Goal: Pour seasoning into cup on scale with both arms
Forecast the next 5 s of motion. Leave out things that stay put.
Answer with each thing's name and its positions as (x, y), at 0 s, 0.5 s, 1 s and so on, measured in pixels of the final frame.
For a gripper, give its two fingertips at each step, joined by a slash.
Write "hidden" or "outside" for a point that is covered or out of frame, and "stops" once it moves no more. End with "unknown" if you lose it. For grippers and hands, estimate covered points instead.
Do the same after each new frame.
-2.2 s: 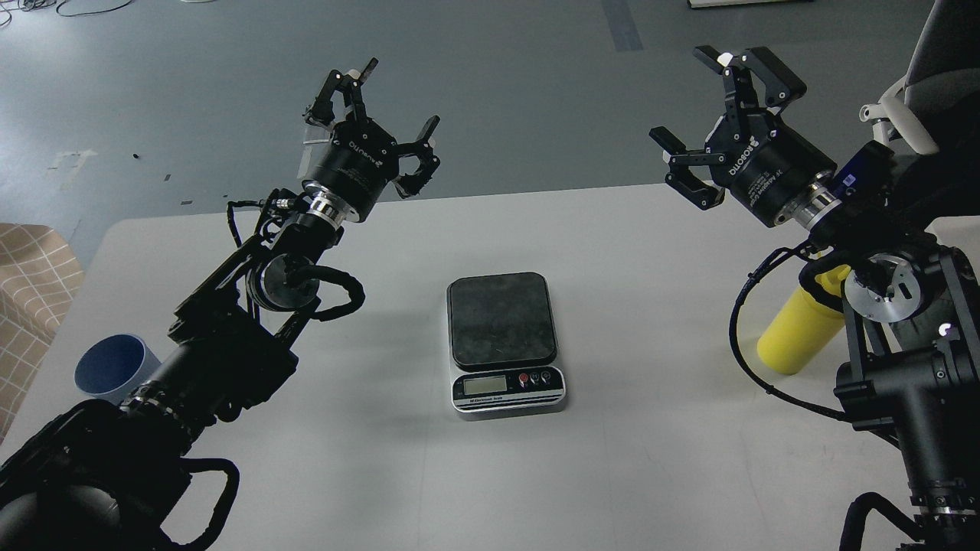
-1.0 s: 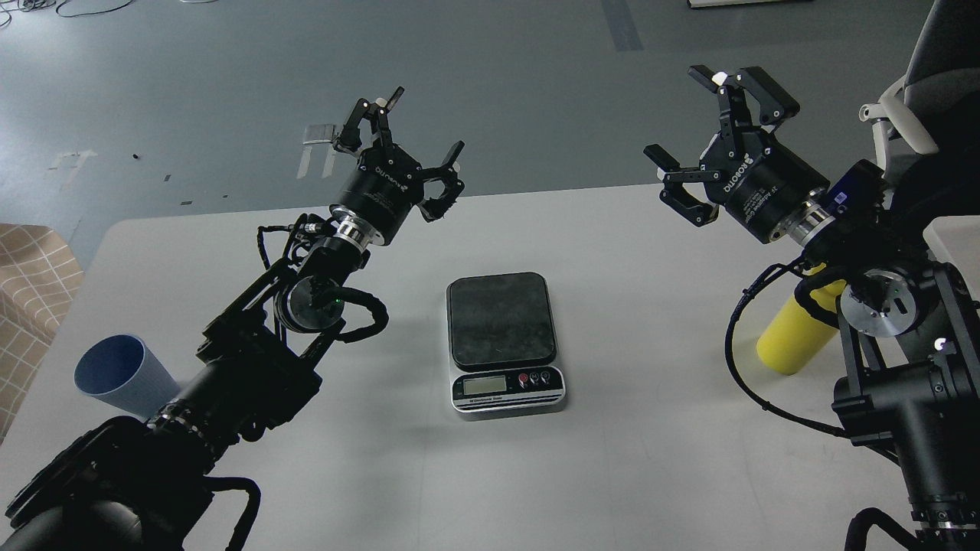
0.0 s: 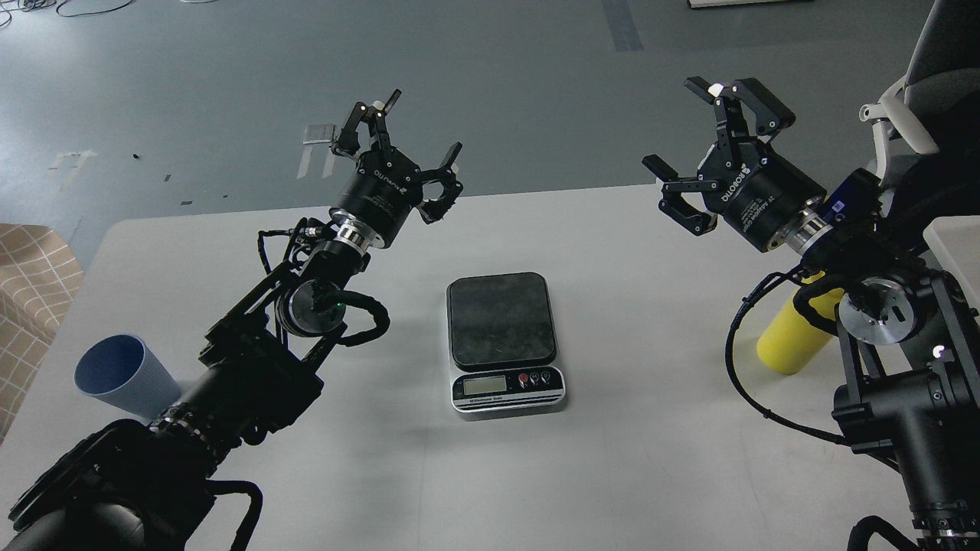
robot's left gripper: (397, 96)/(453, 143) (401, 102)/(457, 148) (399, 94)/(454, 143) (386, 81)/(442, 131) (379, 71)/(436, 121) (368, 42)/(427, 94) (386, 46)/(438, 103) (417, 55)/(462, 115) (398, 11)/(443, 79) (410, 50)/(389, 82) (228, 193)/(177, 176)
robot's right gripper: (694, 82)/(651, 154) (695, 87)/(652, 158) (722, 60)/(666, 132) (769, 18)/(688, 88) (780, 23)/(697, 88) (768, 37)/(688, 101) (767, 36)/(687, 102) (759, 39)/(683, 107) (754, 43)/(681, 111) (753, 51)/(681, 118) (753, 66)/(682, 132)

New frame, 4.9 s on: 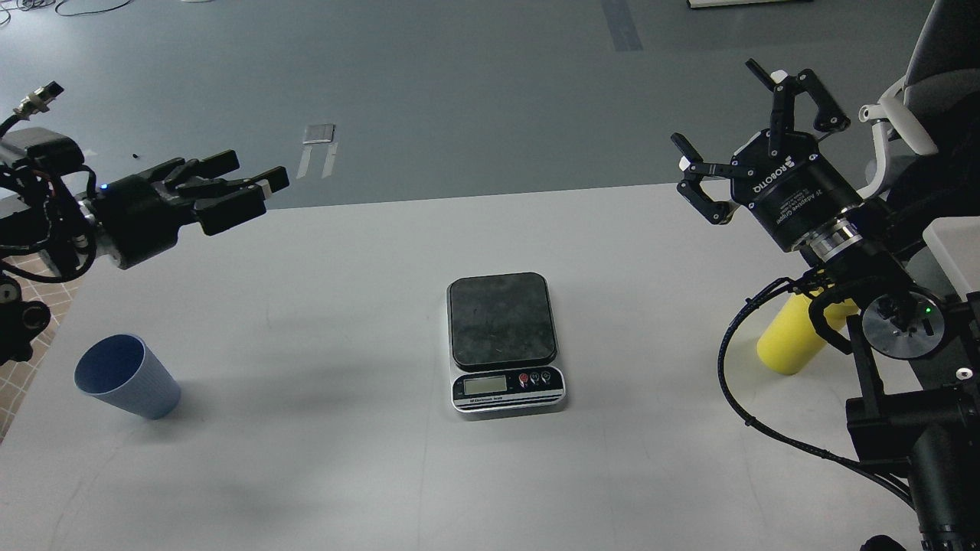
blue ribbed cup: (129, 378) (129, 378) (129, 378) (129, 378) (128, 377) (127, 374) (133, 361) (230, 307) (398, 268) (473, 271) (500, 292)
robot's left gripper: (271, 178)/(223, 162) (101, 299)/(36, 276) (89, 337)/(26, 327) (96, 353)/(51, 348) (90, 350)/(68, 348) (82, 350)/(77, 350) (83, 343)/(83, 343) (181, 262)/(181, 262) (384, 221)/(384, 221) (461, 237)/(461, 237) (491, 246)/(491, 246)
robot's right gripper: (753, 66)/(682, 131) (750, 71)/(681, 137) (746, 80)/(681, 146) (745, 90)/(681, 155) (734, 98)/(673, 163) (731, 99)/(671, 164) (730, 103)/(670, 167) (730, 105)/(670, 170) (733, 117)/(674, 180) stops

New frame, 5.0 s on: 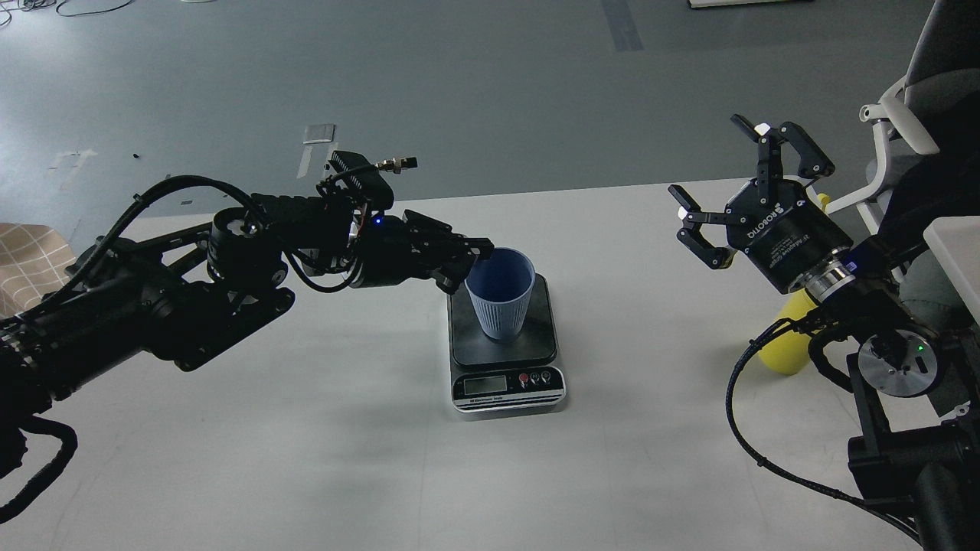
yellow squeeze bottle: (812, 317) (812, 317) (812, 317) (812, 317) (812, 317) (812, 317) (812, 317) (812, 317) (812, 317) (812, 317) (809, 285)
robot's left gripper: (490, 247)/(490, 247) (486, 258)/(474, 245) (508, 236)/(469, 210) outside/(392, 12) outside/(370, 51) (341, 12)/(392, 73) (356, 42)/(401, 100) (357, 40)/(403, 98) (365, 24)/(413, 84) (373, 24)/(421, 85) (374, 27)/(422, 87)
robot's right gripper: (738, 120)/(678, 183) (740, 119)/(680, 182) (739, 120)/(678, 183) (751, 105)/(685, 169) outside/(815, 26) outside outside/(937, 265) (956, 284)/(867, 294) (906, 311)/(828, 319) (861, 312)/(789, 325) (835, 294)/(792, 303)

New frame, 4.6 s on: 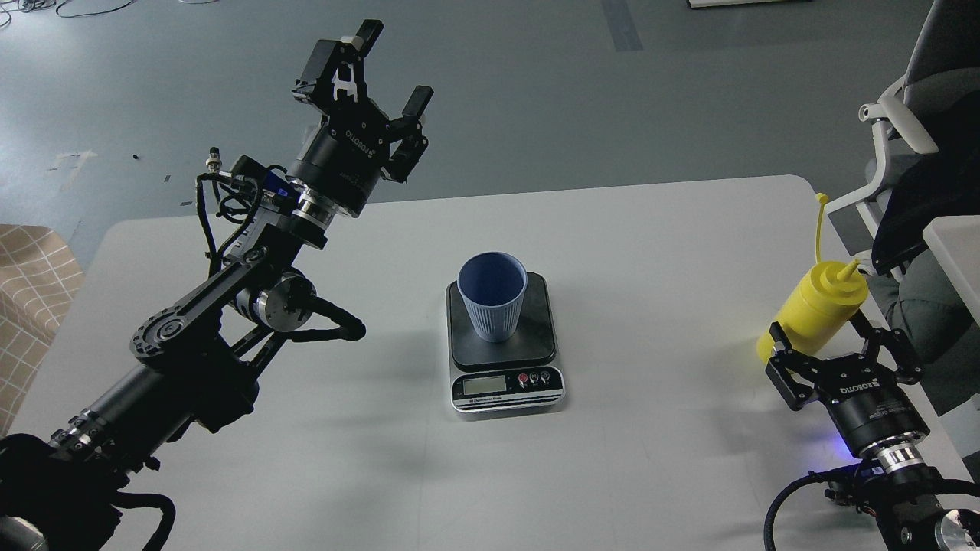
yellow squeeze bottle: (812, 317) (809, 272) (806, 228) (768, 169) (673, 142) (602, 162) (577, 174) (588, 157) (653, 138) (724, 185) (774, 241)
robot's left gripper: (374, 25)/(422, 85) (372, 29)/(420, 89) (362, 30)/(410, 90) (352, 15)/(404, 76) (335, 3)/(390, 65) (321, 0)/(380, 61) (314, 4)/(376, 64) (312, 10)/(374, 70) (305, 15)/(366, 75) (261, 13)/(319, 75) outside/(288, 61)
robot's right gripper: (850, 308)/(780, 323) (823, 295)/(823, 295) (805, 298)/(805, 298) (776, 129)/(776, 129) (652, 139)/(652, 139) (582, 160)/(582, 160) (546, 181)/(546, 181) (571, 172)/(571, 172) (646, 84)/(646, 84) (708, 190)/(708, 190) (803, 204)/(803, 204)

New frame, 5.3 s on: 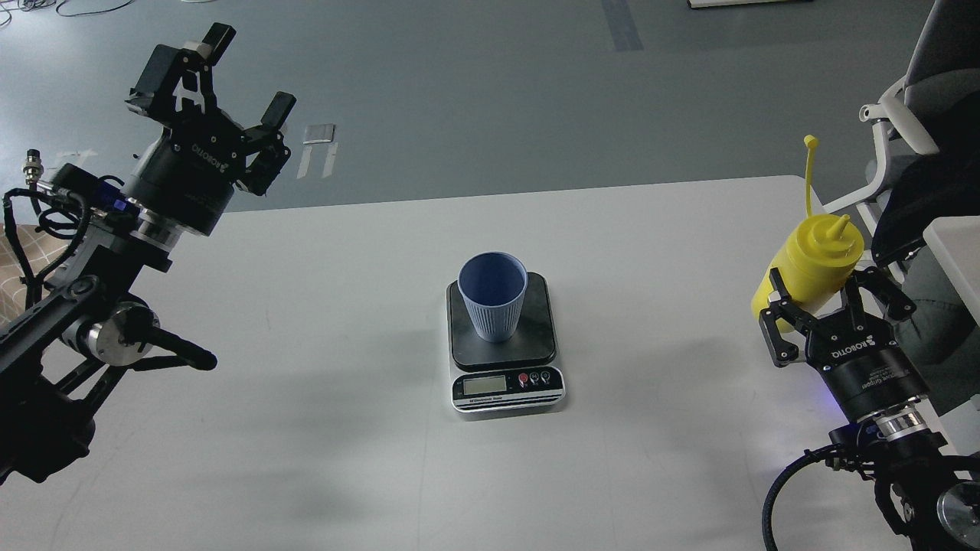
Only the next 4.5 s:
yellow squeeze bottle: (808, 269) (819, 317) (819, 350) (837, 373) stops
robot's left gripper: (225, 28)/(284, 91) (207, 21)/(270, 86) (187, 9)/(254, 77) (168, 1)/(239, 71) (155, 6)/(229, 76) (158, 6)/(235, 75) outside/(237, 65) outside/(265, 16) outside/(326, 52) (307, 41)/(382, 89)
robot's right gripper: (796, 258)/(796, 258) (808, 303)/(808, 303) (807, 342)/(807, 342) (867, 365)/(793, 380) (913, 386)/(833, 399) outside outside outside outside/(638, 29) (668, 42)/(611, 116)

